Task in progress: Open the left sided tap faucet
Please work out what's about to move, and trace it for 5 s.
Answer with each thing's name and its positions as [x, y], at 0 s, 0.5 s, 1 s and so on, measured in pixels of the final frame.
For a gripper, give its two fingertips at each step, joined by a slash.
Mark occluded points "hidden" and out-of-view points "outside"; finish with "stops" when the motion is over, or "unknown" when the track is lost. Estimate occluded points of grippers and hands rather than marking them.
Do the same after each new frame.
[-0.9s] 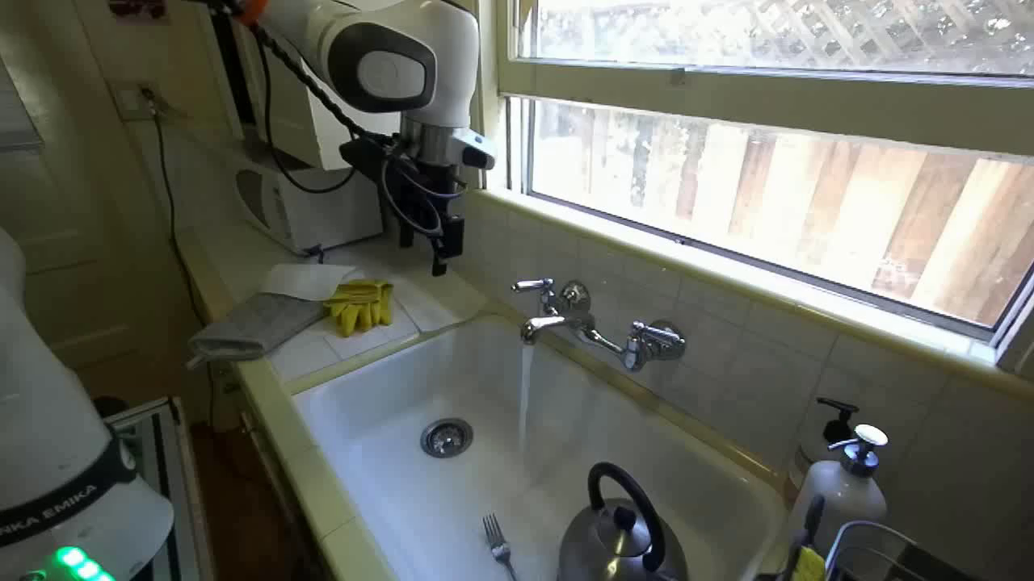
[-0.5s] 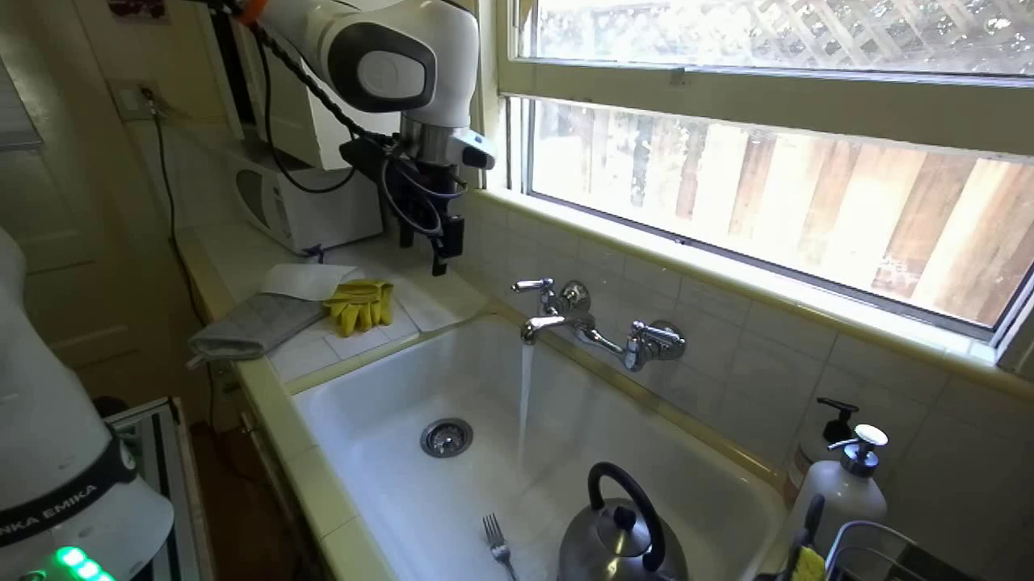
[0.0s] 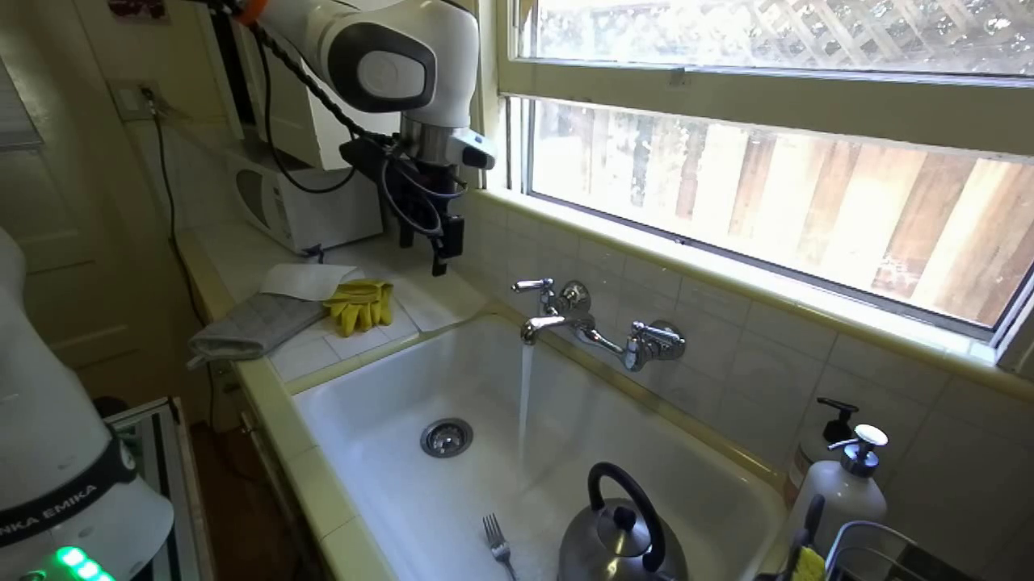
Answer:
gripper: [438, 275]/[407, 250] [479, 280]/[448, 258] [522, 277]/[487, 256] [529, 285]/[492, 264] [528, 289]/[491, 268] [523, 293]/[493, 269] [528, 289]/[507, 265] stops

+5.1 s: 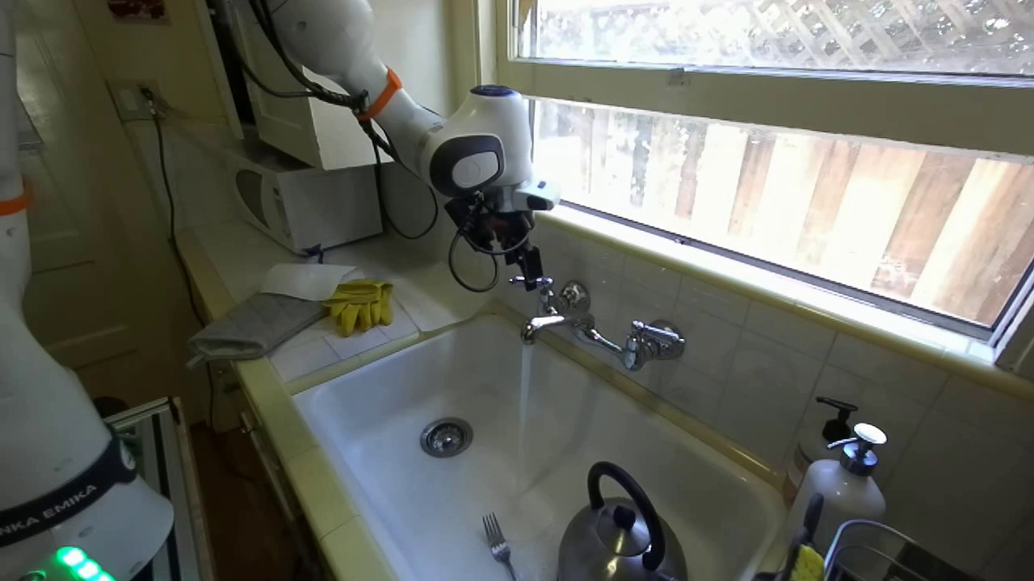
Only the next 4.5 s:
gripper: [530, 289]/[511, 266] [524, 285]/[506, 263] [526, 284]/[507, 263] [527, 285]/[507, 264] [522, 278]/[502, 258] [514, 267]/[490, 248] [516, 271]/[488, 252] [523, 291]/[491, 268] [526, 302]/[493, 278] [529, 305]/[495, 281]

